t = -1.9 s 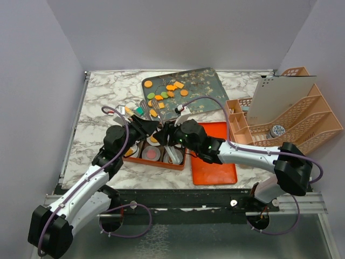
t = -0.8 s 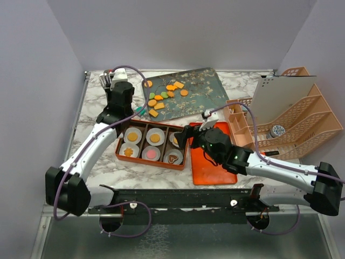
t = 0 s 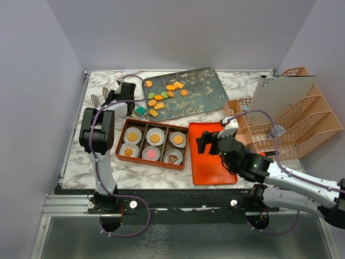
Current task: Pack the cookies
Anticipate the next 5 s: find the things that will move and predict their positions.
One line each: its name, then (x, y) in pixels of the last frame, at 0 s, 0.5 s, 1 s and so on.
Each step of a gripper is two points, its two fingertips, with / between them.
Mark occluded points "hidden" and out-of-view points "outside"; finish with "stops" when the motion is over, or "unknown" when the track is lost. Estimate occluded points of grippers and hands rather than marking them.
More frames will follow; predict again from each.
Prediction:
orange tin lid: (213, 153) (213, 153) (213, 153) (213, 153) (213, 153) (212, 153) (213, 151) (210, 145) (202, 141) (197, 139) (193, 134)
robot's left gripper: (101, 107)/(104, 108) (99, 108)/(107, 110) (97, 103)/(111, 105) (97, 93)/(115, 90) (104, 113)/(123, 109) (114, 111)/(133, 109) (122, 112)/(141, 110) (150, 123)/(164, 120) (175, 130)/(187, 127) (186, 129)/(192, 127) (183, 126)/(185, 125)
robot's right gripper: (197, 138)/(216, 135) (198, 144)/(217, 142) (197, 153)/(216, 150) (193, 161)/(209, 157) (189, 161)/(199, 159) (187, 160)/(192, 160) (193, 158)/(193, 158) (194, 149)/(194, 149) (191, 146)/(191, 146) (187, 144)/(187, 144) (182, 142)/(188, 138)

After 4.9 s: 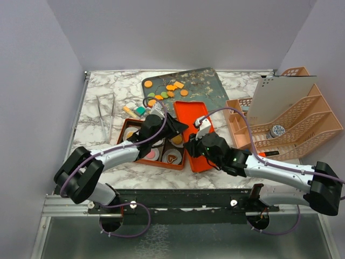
orange tin lid: (196, 136) (175, 123) (161, 119) (156, 117) (154, 115) (148, 113) (144, 122) (143, 133) (144, 140) (147, 142) (148, 143)
robot's left gripper: (185, 126)/(187, 125) (163, 116)/(165, 114) (145, 112)/(147, 110) (141, 113)/(142, 110) (139, 112)/(140, 109) (127, 113)/(132, 107) (98, 111)/(112, 105) (103, 113)/(123, 107) (105, 116)/(124, 111) (110, 122)/(128, 118) (114, 127)/(131, 123)
robot's right gripper: (184, 143)/(188, 141) (182, 144)/(195, 129) (182, 152)/(188, 133) (174, 150)/(177, 135) (172, 140)/(175, 132) (168, 137)/(169, 135) (160, 136)/(161, 134) (162, 128)/(163, 128) (163, 137)/(164, 137) (172, 138)/(172, 139) (173, 139)/(174, 140)

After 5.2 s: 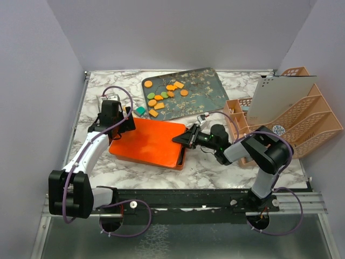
orange tin lid: (148, 143) (152, 138) (153, 139) (154, 139) (155, 139) (156, 140) (157, 140) (157, 140) (160, 139) (160, 140) (160, 143)
orange cookie tin with compartments: (151, 145) (154, 142) (154, 142) (154, 143) (155, 143) (156, 143) (156, 143) (157, 143) (159, 144) (159, 144) (159, 147)
robot's left gripper: (114, 128)/(132, 124) (116, 130)/(133, 127) (116, 131)/(134, 127) (120, 130)/(137, 127) (123, 131)/(139, 127) (126, 132)/(142, 128) (125, 132)/(141, 128) (126, 132)/(142, 128) (128, 131)/(143, 127) (129, 131)/(144, 127) (128, 135)/(143, 132)
robot's right gripper: (173, 139)/(174, 140) (176, 135)/(177, 136) (179, 134)/(182, 137) (185, 130)/(194, 134) (185, 139)/(195, 144) (185, 142)/(191, 145) (187, 143)/(190, 146) (189, 143)/(191, 145) (189, 141)/(195, 144) (190, 151)/(197, 153) (188, 159)/(191, 159)

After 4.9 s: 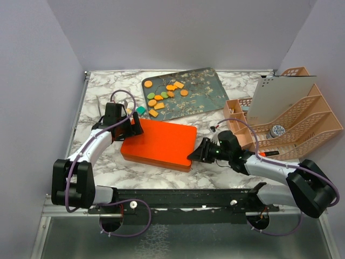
orange tin lid: (160, 142) (160, 145) (162, 135) (167, 142) (168, 146) (170, 149) (167, 147) (163, 141) (161, 137) (161, 135) (166, 143)
orange cookie tin with compartments: (159, 146) (159, 149) (161, 142) (166, 147) (168, 150) (170, 153) (167, 151) (164, 145) (162, 140) (161, 139) (166, 147)
robot's left gripper: (128, 135)/(143, 131) (129, 138)/(143, 134) (130, 138)/(144, 132) (134, 141)/(149, 137) (136, 145)/(150, 140) (136, 149)/(150, 144) (137, 152)/(150, 146) (133, 148)/(145, 141) (130, 145)/(144, 137) (129, 141)/(144, 134) (133, 147)/(147, 140)
robot's right gripper: (188, 157)/(192, 158) (190, 160)/(193, 161) (193, 143)/(195, 144) (199, 152)/(202, 152) (200, 157)/(204, 157) (198, 159)/(207, 159) (196, 159)/(204, 160) (190, 146)/(197, 147) (188, 140)/(193, 141) (188, 139)/(192, 140) (193, 149)/(198, 150)

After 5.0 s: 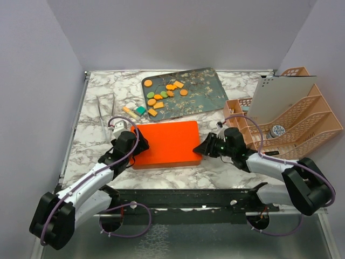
orange tin lid: (165, 143) (167, 150) (168, 151) (168, 150) (168, 148) (171, 151) (173, 152) stops
orange cookie tin with compartments: (165, 146) (167, 152) (168, 153) (168, 152) (168, 152) (171, 154) (173, 155) stops
robot's left gripper: (133, 148)/(148, 141) (132, 157)/(147, 150) (131, 153)/(146, 146) (130, 144)/(141, 138) (131, 142)/(138, 138) (135, 138)/(141, 135) (140, 139)/(147, 136) (141, 139)/(148, 136) (141, 140)/(149, 136) (141, 139)/(150, 135) (140, 138)/(154, 133)
robot's right gripper: (194, 150)/(199, 151) (194, 154)/(202, 155) (193, 141)/(203, 141) (192, 132)/(201, 132) (191, 130)/(197, 131) (196, 134)/(201, 135) (201, 140)/(208, 141) (206, 136)/(216, 137) (207, 136)/(211, 137) (207, 135)/(208, 136) (212, 130)/(224, 132)

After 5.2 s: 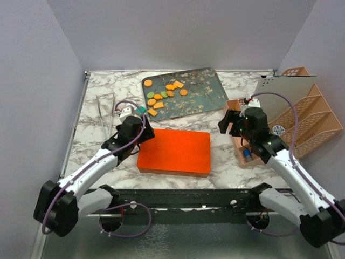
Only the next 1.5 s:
robot's left gripper: (136, 135)/(152, 129) (112, 125)/(132, 119) (86, 134)/(106, 128) (86, 134)/(106, 128)
robot's right gripper: (220, 123)/(236, 125) (251, 120)/(272, 125) (267, 131)/(288, 138) (268, 132)/(288, 139)

